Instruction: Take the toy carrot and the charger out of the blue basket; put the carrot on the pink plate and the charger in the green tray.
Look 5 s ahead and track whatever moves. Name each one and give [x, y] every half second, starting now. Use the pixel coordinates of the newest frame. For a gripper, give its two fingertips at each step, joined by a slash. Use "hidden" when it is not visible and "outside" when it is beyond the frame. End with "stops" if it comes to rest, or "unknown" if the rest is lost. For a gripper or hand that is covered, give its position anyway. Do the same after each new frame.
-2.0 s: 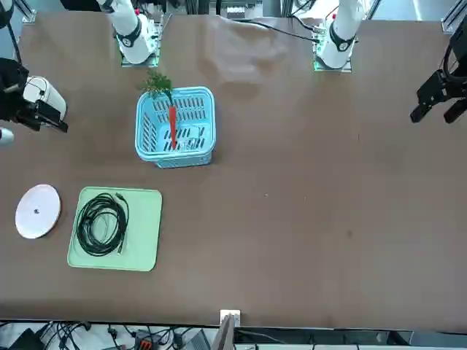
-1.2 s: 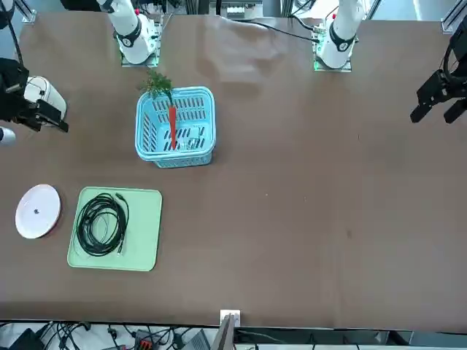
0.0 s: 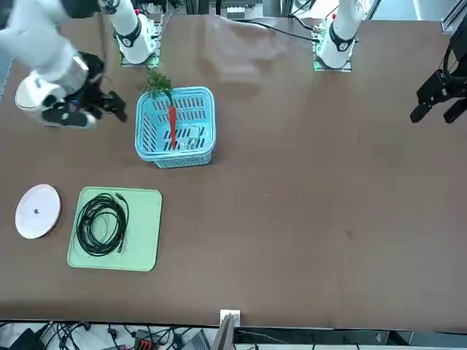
left gripper: [101, 119]/[125, 120] [144, 115]/[163, 117] [157, 118]/[172, 120] [167, 121]/[181, 122] [168, 122]/[183, 123] [168, 121]/[182, 121] [168, 120]/[182, 120] [168, 120]/[181, 120] [168, 120]/[180, 120] stops

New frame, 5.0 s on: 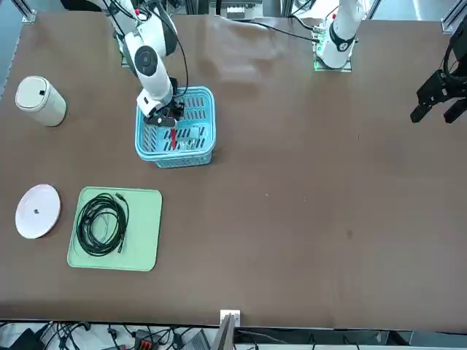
toy carrot: [169, 112] [170, 112] [168, 109] [159, 103] [146, 98] [126, 95] [72, 105] [36, 126] [23, 156] [20, 174] [21, 185]
left gripper: [170, 120]/[177, 120] [170, 120]/[177, 120] [168, 117]/[175, 116] [159, 111]/[167, 110] [146, 106]/[154, 105] [127, 104]/[136, 103] [76, 116]/[87, 115] [40, 133]/[52, 133] [25, 161]/[36, 161] [21, 179]/[32, 179] [20, 189]/[31, 189]

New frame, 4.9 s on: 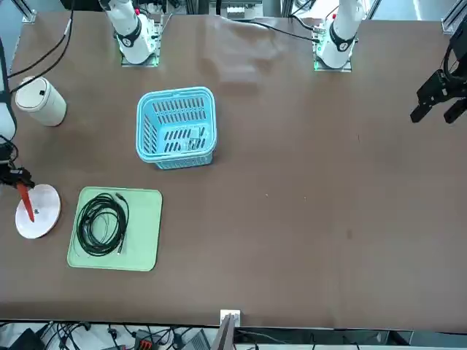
toy carrot: [20, 184] [22, 190] [24, 193] [24, 194] [38, 200] stops
left gripper: [20, 187]/[31, 187] [20, 193]/[32, 192] [22, 196]/[34, 195] [22, 196]/[35, 196] [20, 197]/[39, 195] [17, 196]/[39, 194] [12, 181]/[37, 178] [32, 149]/[57, 152] [82, 122]/[105, 130] [131, 114]/[147, 120] [161, 118]/[174, 122]

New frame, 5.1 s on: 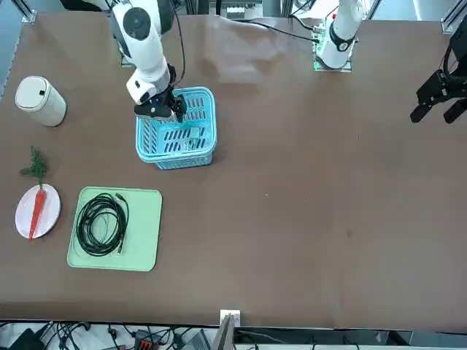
left gripper: [168, 119]/[181, 122] [182, 125]/[193, 128] [188, 133]/[198, 136] [189, 136]/[198, 139] [189, 139]/[198, 141] [189, 140]/[198, 143] [189, 141]/[198, 144] [189, 143]/[199, 146] stops

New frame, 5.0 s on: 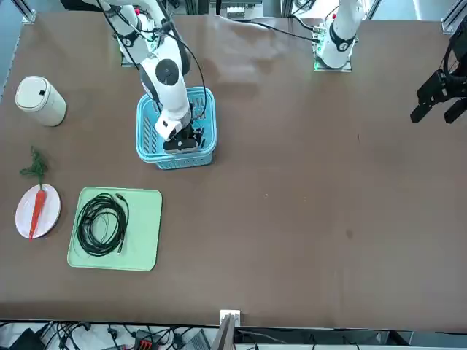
light blue charger with white cable: hidden hidden hidden [186, 133] [181, 119] [174, 104] [161, 89] [141, 108] [126, 136] [121, 163] [132, 182]
left gripper: [191, 144]/[199, 146] [193, 144]/[197, 145] [187, 141]/[191, 141] [181, 133]/[185, 133] [173, 116]/[178, 116] [163, 99]/[168, 99] [147, 83]/[153, 83] [128, 103]/[133, 102] [109, 135]/[115, 134] [107, 164]/[112, 163] [117, 183]/[122, 181]

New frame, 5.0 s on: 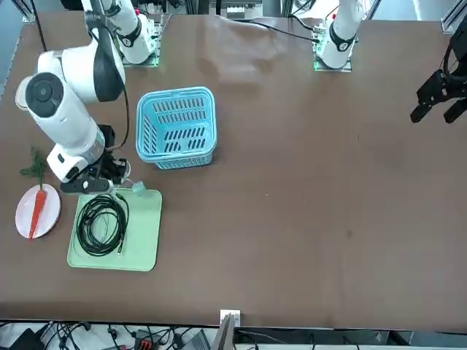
light blue charger with white cable: [132, 182] [130, 190] [126, 196] [127, 205] [130, 216] [135, 231] [136, 234] stops
left gripper: [117, 183]/[122, 181] [115, 194]/[120, 190] [114, 202]/[118, 199] [116, 212]/[121, 208] [118, 218]/[122, 210] [118, 220]/[124, 205] [100, 197]/[113, 185] [76, 166]/[98, 159] [58, 142]/[86, 139] [57, 140]/[85, 137] [55, 138]/[83, 136]

